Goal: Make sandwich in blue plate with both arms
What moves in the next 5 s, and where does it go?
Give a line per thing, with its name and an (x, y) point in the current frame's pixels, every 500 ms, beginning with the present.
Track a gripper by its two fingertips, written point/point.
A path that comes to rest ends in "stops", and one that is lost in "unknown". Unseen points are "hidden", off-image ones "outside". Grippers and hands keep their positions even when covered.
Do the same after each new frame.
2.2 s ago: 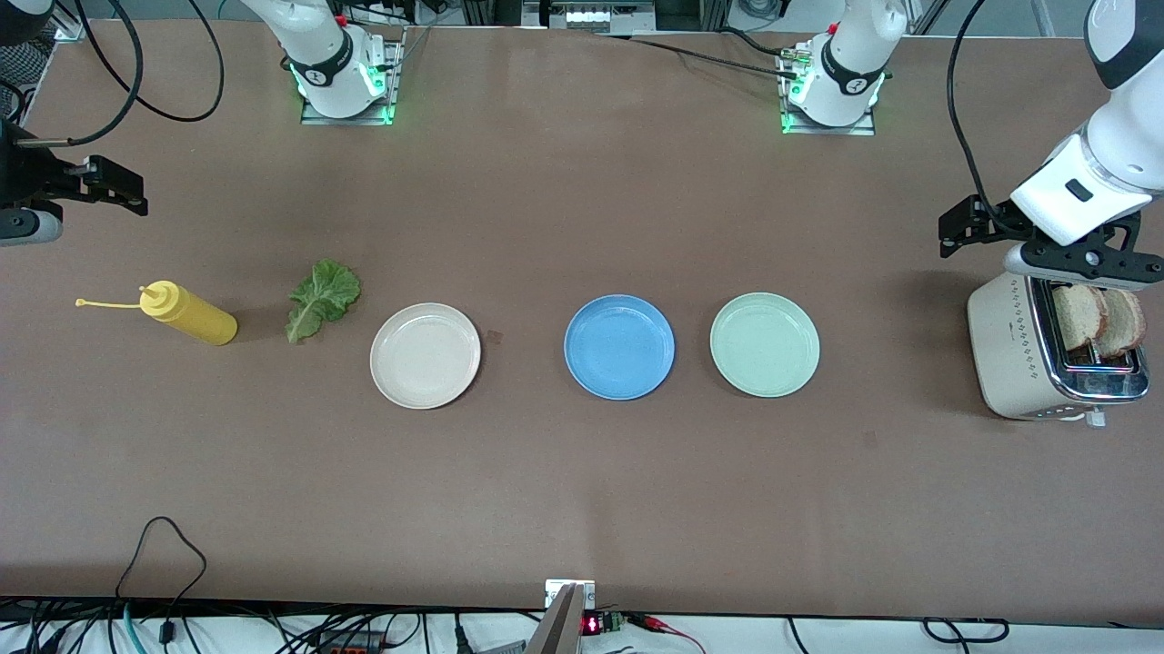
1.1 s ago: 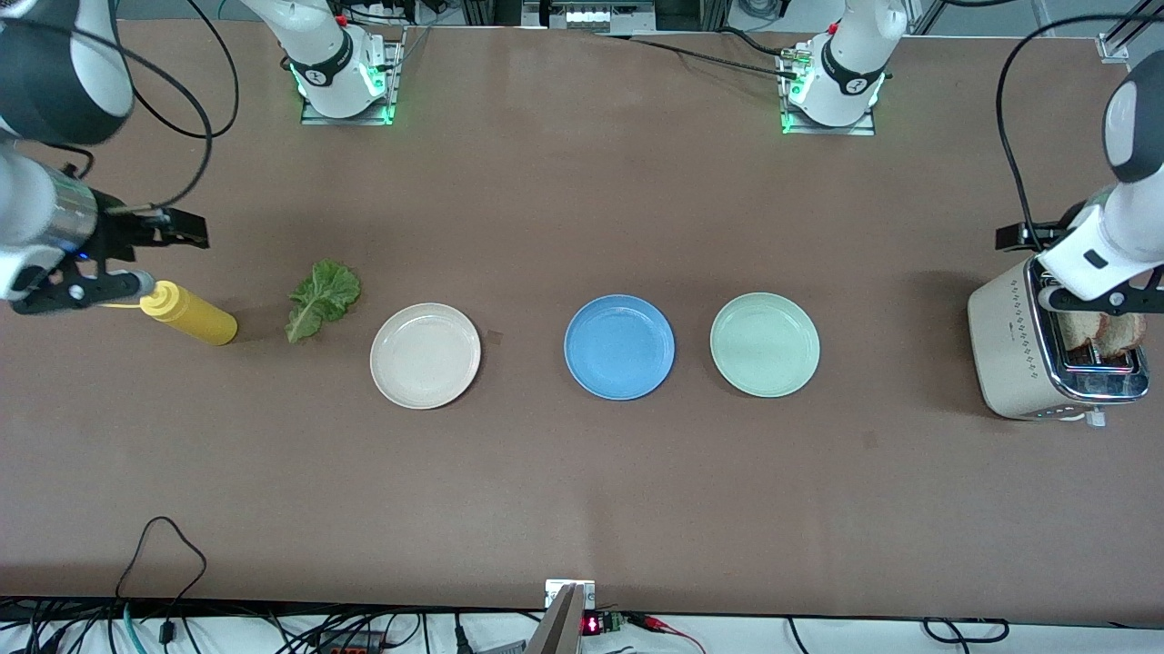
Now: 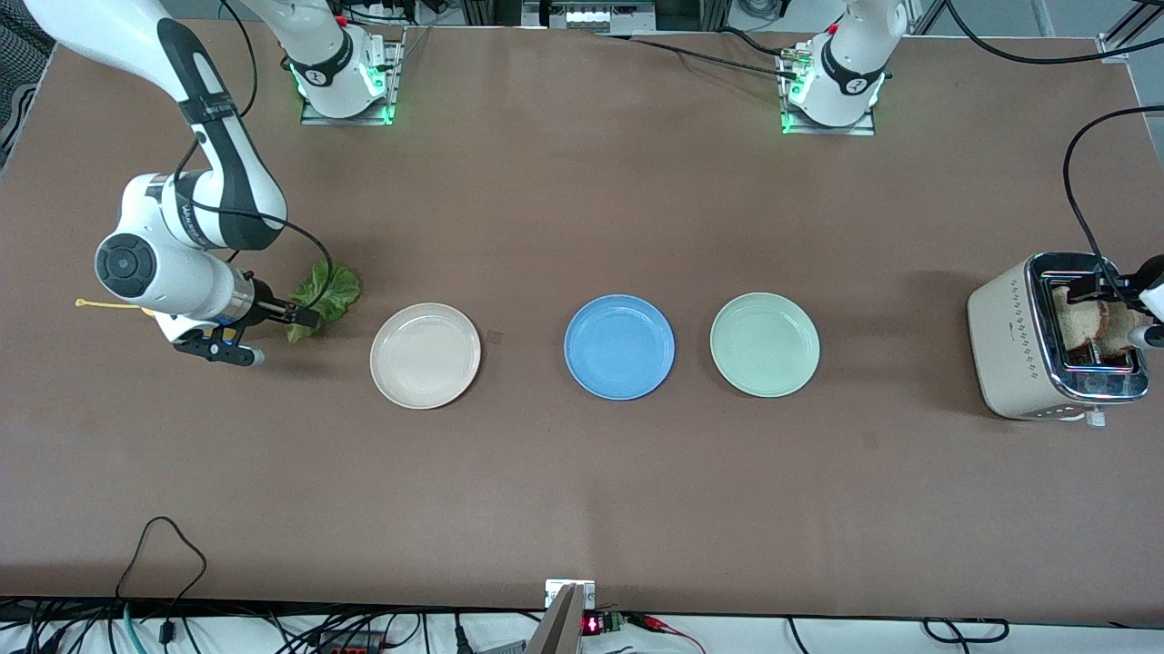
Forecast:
green lettuce leaf: (324, 298) (324, 298) (324, 298) (321, 297) (316, 291) (382, 280) (447, 293) (457, 297) (485, 307) (546, 327) (606, 347)
bread slice: (1080, 318) (1080, 318) (1074, 308) (1001, 291) (823, 283) (656, 304) (630, 336) (617, 338) stops
robot's left gripper: (1071, 297)/(1131, 302) (1062, 309)/(1095, 313) (1088, 300)/(1094, 301) (1049, 280)/(1055, 282) (838, 265)/(842, 267) (661, 298)/(665, 300) (639, 333)/(642, 334) (619, 331)/(622, 332) (647, 321)/(676, 333) (775, 318)/(824, 343) (906, 309)/(977, 332)
robot's right gripper: (264, 311)/(310, 322) (272, 315)/(315, 327) (290, 319)/(315, 326) (300, 327)/(302, 327) (279, 323)/(281, 323) (350, 312)/(352, 313) (423, 316)/(424, 317) (423, 321)/(425, 322) (420, 322)/(422, 324) (508, 326)/(509, 327) (583, 353)/(584, 355)

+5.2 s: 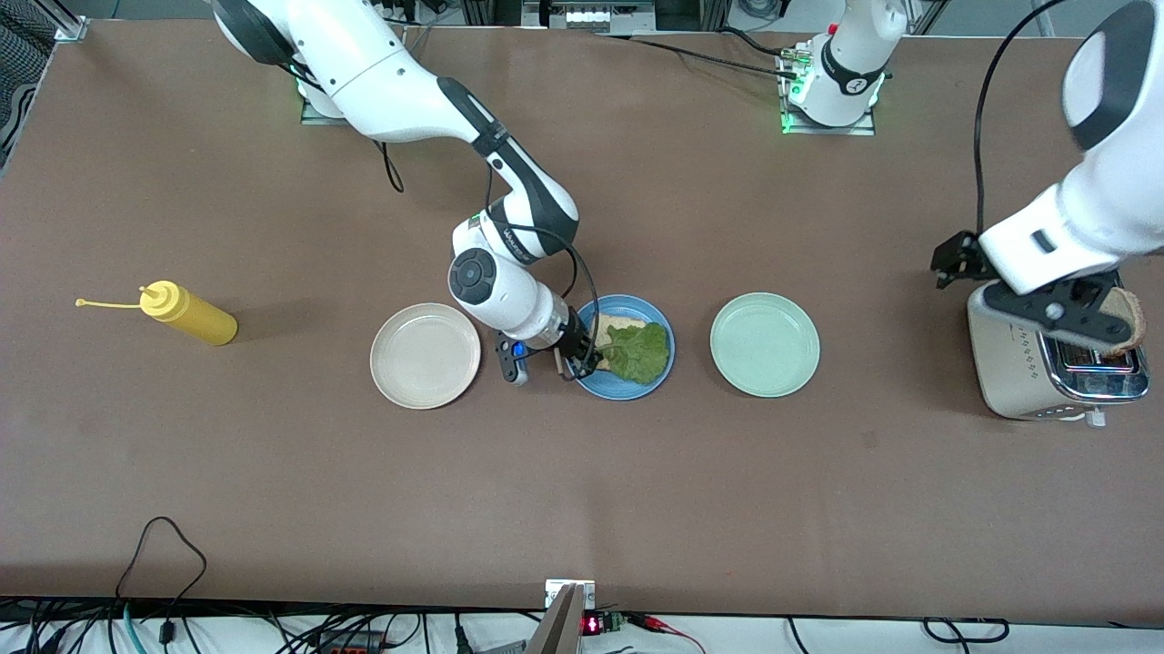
robot's left gripper: (941, 283)/(1017, 305) (955, 261)/(1027, 278) (941, 244)/(1011, 263) (938, 238)/(1008, 258) (939, 239)/(1009, 259) (937, 241)/(1007, 260) (937, 244)/(1007, 262) (936, 250)/(1006, 266) (932, 250)/(1003, 265) stops
robot's right gripper: (596, 356)/(597, 359) (587, 349)/(598, 383) (484, 312)/(516, 356) (288, 204)/(339, 229) (110, 172)/(168, 170) (22, 185)/(79, 166) (9, 226)/(59, 189) (52, 265)/(91, 222) (101, 286)/(131, 243) (126, 307)/(152, 264) (151, 330)/(177, 288)

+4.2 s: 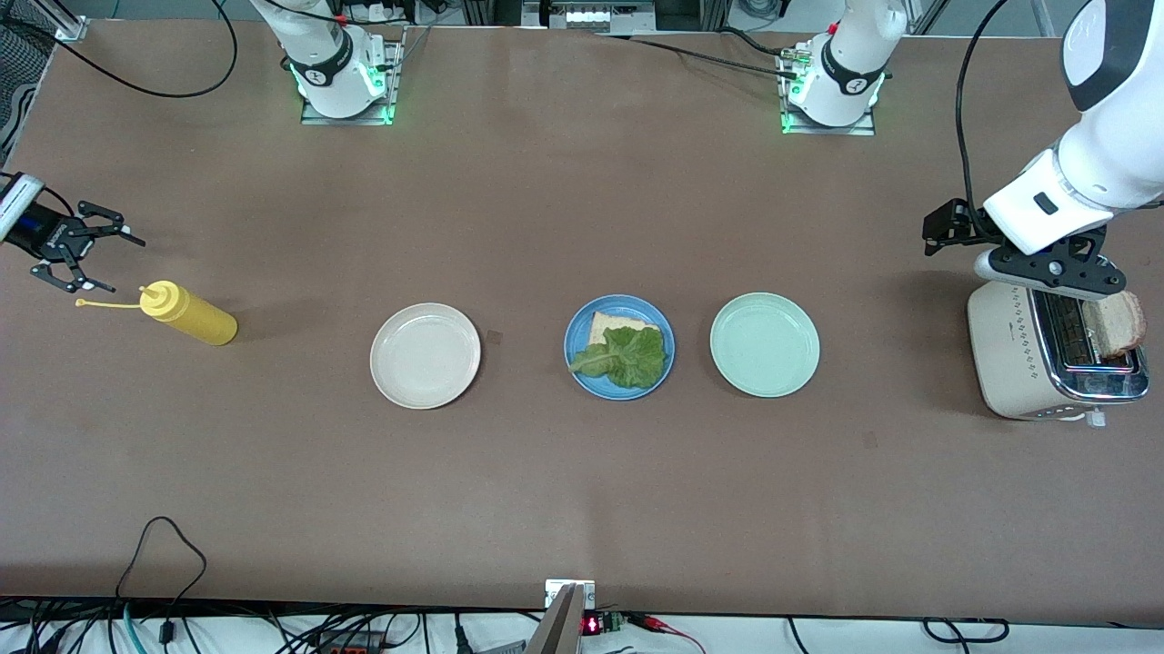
yellow mustard bottle: (189, 312) (189, 312) (189, 312) (189, 313) (191, 320) (193, 328) (208, 348) (294, 330) (378, 322) (463, 313) (518, 323)
robot's right gripper: (118, 289)/(145, 246) (138, 319)/(164, 276) (156, 336)/(182, 294) (175, 342)/(198, 299) (191, 349)/(213, 306) (214, 350)/(227, 323) (222, 375)/(232, 348) (294, 365)/(299, 339) (389, 339)/(395, 314) (463, 323)/(469, 300) (508, 343)/(514, 322)

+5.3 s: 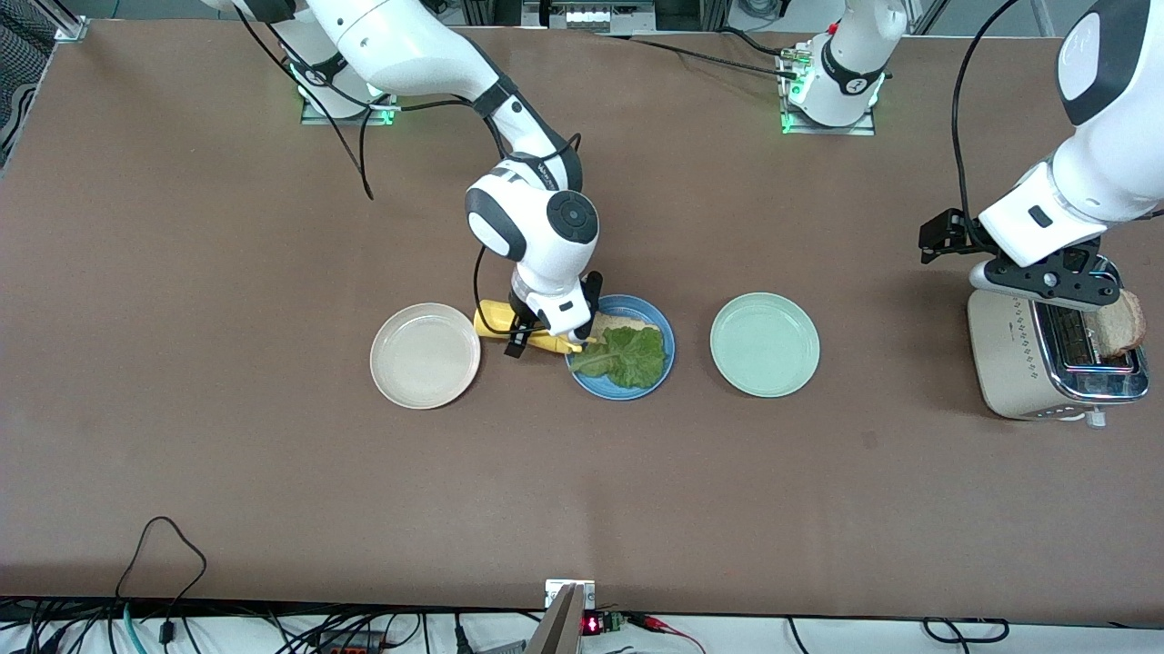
yellow mustard bottle: (526, 329) (443, 353) (294, 328) (190, 308) (192, 309) (216, 316) stops
robot's right gripper: (512, 345)/(518, 324) (436, 365)/(446, 340) (273, 351)/(278, 322) (196, 330)/(199, 304) (219, 328)/(223, 306) (251, 333)/(256, 312) (235, 343)/(246, 309) (183, 361)/(204, 319) (58, 365)/(89, 317) outside/(7, 284) (18, 275)/(74, 214)

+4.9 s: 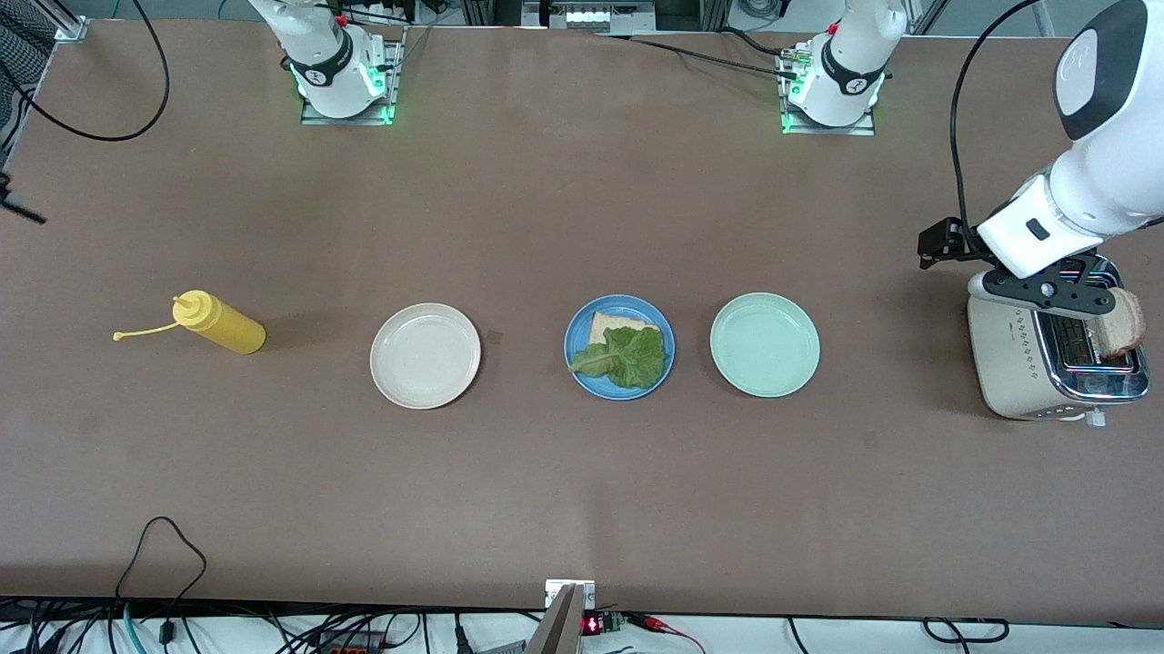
bread slice: (1115, 322) (1115, 322) (1115, 322) (1115, 322) (1112, 322) (1067, 307) (902, 289) (657, 293) (606, 327) (617, 335) (620, 336)
robot's left gripper: (924, 263)/(993, 276) (1008, 278)/(1078, 280) (1091, 291)/(1162, 302) (1092, 300)/(1148, 309) (1113, 308)/(1124, 310) (1130, 277)/(1139, 279) (911, 264)/(919, 266) (677, 277)/(682, 279) (621, 317)/(625, 318) (638, 322)/(651, 328) (687, 320)/(719, 340)
robot's right gripper: outside/(44, 225) (98, 259)/(163, 217) (132, 243)/(202, 231) (94, 242)/(168, 235) (76, 235)/(150, 231) (55, 237)/(132, 235) (62, 245)/(136, 243) (88, 263)/(161, 258) (100, 267)/(172, 262) stops

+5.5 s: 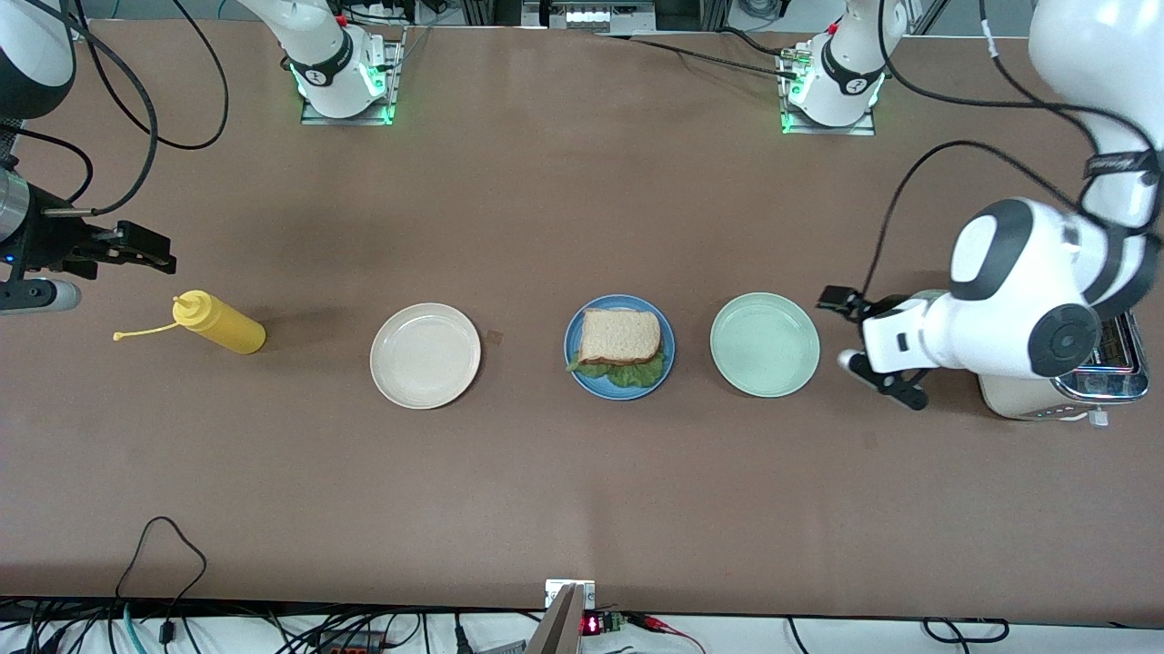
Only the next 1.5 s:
robot's left gripper: (821, 303)/(865, 331) (928, 268)/(997, 293) (967, 253)/(1042, 265) (953, 245)/(1025, 257)

